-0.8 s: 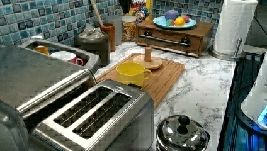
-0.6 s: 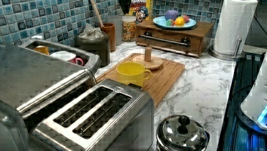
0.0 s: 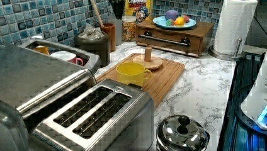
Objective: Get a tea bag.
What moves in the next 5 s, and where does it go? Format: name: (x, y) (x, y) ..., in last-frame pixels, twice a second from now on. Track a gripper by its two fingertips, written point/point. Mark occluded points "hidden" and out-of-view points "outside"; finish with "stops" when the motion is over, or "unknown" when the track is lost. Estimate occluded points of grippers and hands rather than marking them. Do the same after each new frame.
tea bag: (89, 28) (89, 28) (89, 28) (89, 28) (89, 28) (89, 28) (89, 28) (89, 28) (89, 29) (90, 25) (92, 18)
black robot gripper: (118, 19)/(120, 19) (108, 24)/(111, 24) (98, 21)/(108, 21) (89, 17)/(104, 18) (79, 14)/(100, 15) (81, 18)/(101, 18) (83, 22)/(103, 21) (82, 29)/(100, 28) (83, 31)/(92, 31) (89, 26)/(91, 26) (90, 18)/(93, 18)

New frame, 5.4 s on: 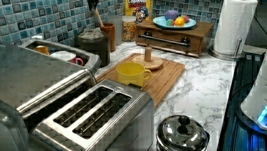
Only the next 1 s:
tea bag: (93, 13) (105, 14) (123, 15)
black robot gripper: (92, 12)/(94, 12) (103, 12)/(106, 12) (121, 13)/(124, 13)

